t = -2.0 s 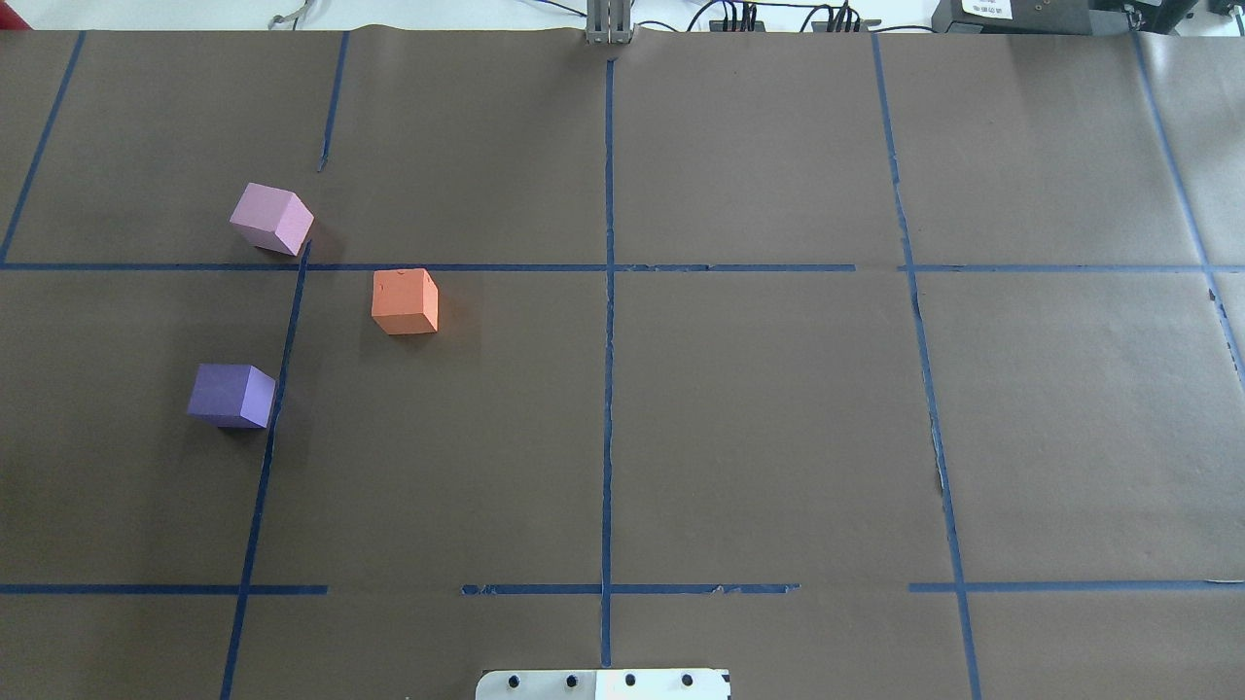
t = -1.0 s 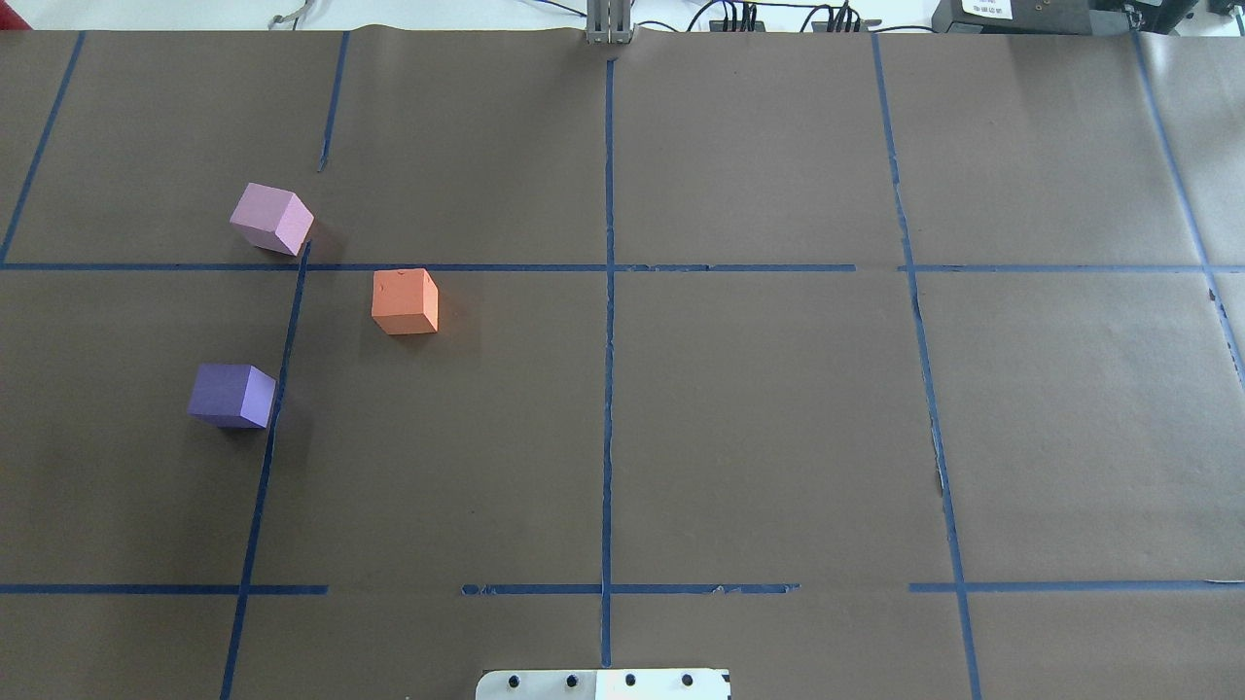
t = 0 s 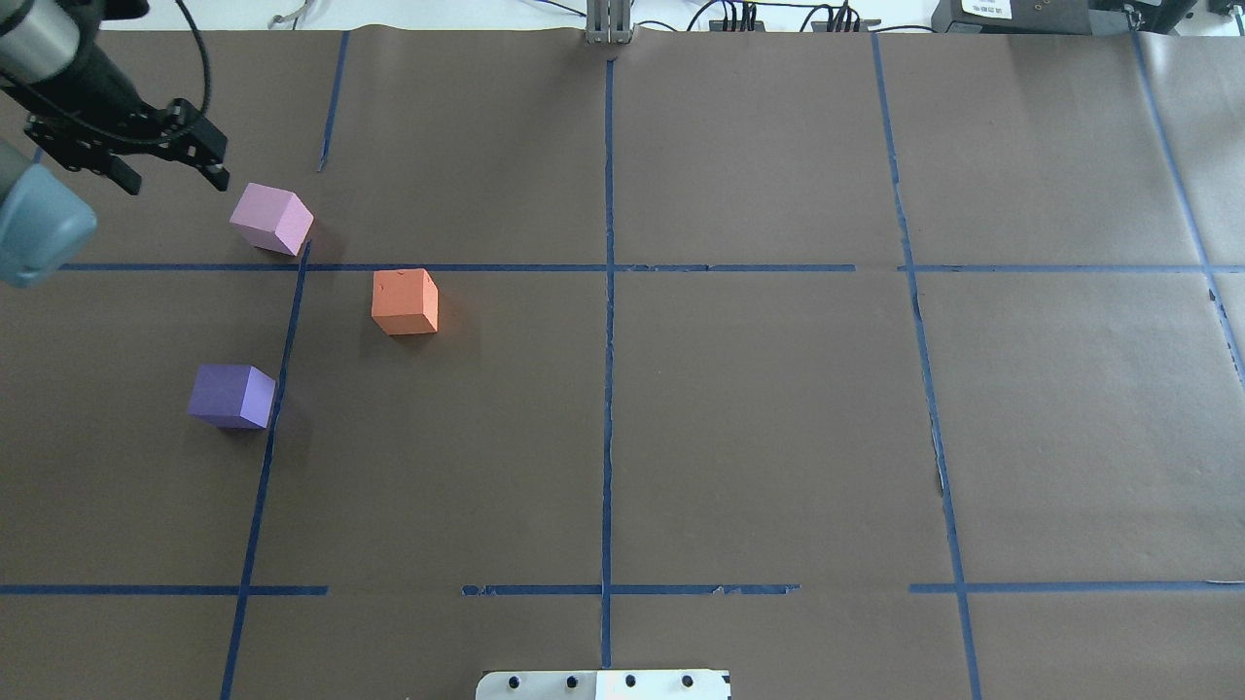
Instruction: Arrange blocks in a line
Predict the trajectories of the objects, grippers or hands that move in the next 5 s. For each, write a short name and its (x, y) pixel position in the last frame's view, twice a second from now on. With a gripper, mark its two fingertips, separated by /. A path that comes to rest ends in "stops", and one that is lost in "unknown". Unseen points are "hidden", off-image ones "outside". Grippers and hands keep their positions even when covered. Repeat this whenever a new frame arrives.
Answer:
orange block: (405, 301) (405, 301) (405, 301) (405, 301) (405, 301) (406, 301) (401, 290) (372, 259) (288, 257) (185, 280) (194, 264)
robot's left gripper: (192, 199)/(273, 194) (306, 256)/(380, 245) (343, 280)/(415, 266) (362, 294)/(432, 280) (372, 303)/(441, 289) (375, 301)/(441, 288) (387, 300)/(433, 292) (360, 259)/(405, 254) (273, 239)/(323, 239) (173, 268)/(221, 269) (182, 253)/(226, 251)

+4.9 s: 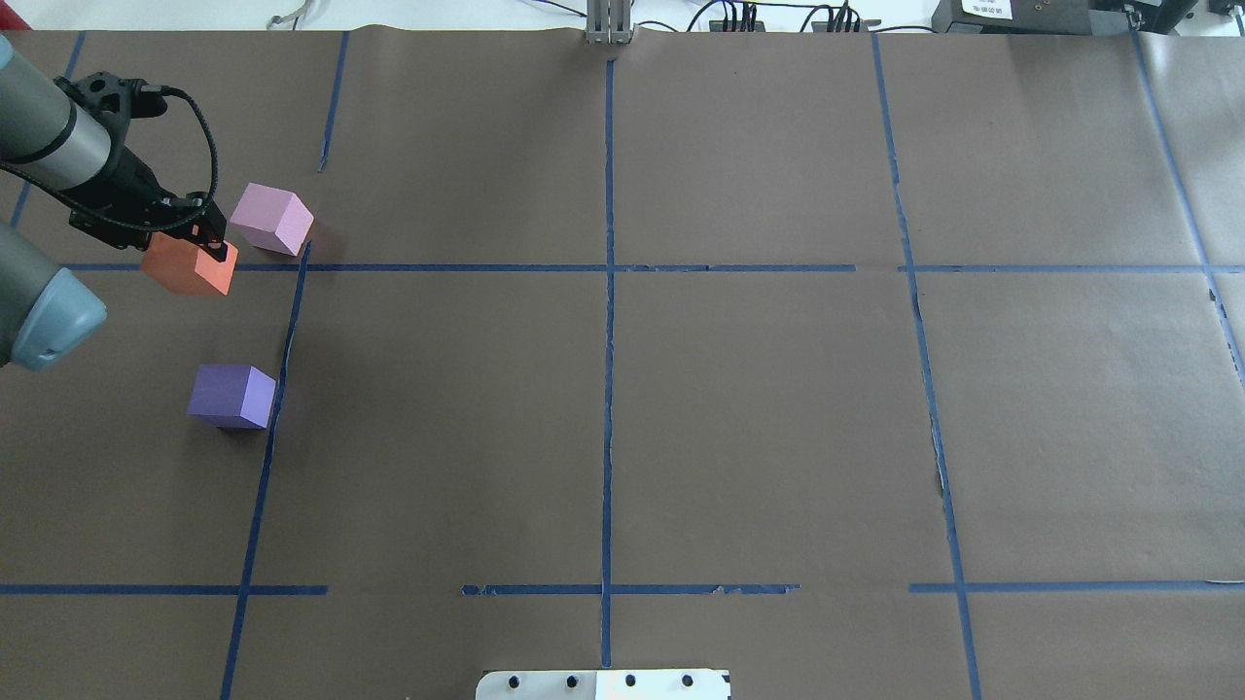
orange block: (189, 262) (219, 270) (226, 279) (235, 286) (244, 294) (251, 301) stops
robot's left gripper: (173, 256)/(218, 255) (205, 262)/(248, 261) (211, 272)/(253, 271) (222, 281)/(263, 280) (229, 293)/(270, 291) (214, 290)/(281, 287) (195, 262)/(267, 258) (75, 201)/(160, 205) outside outside outside

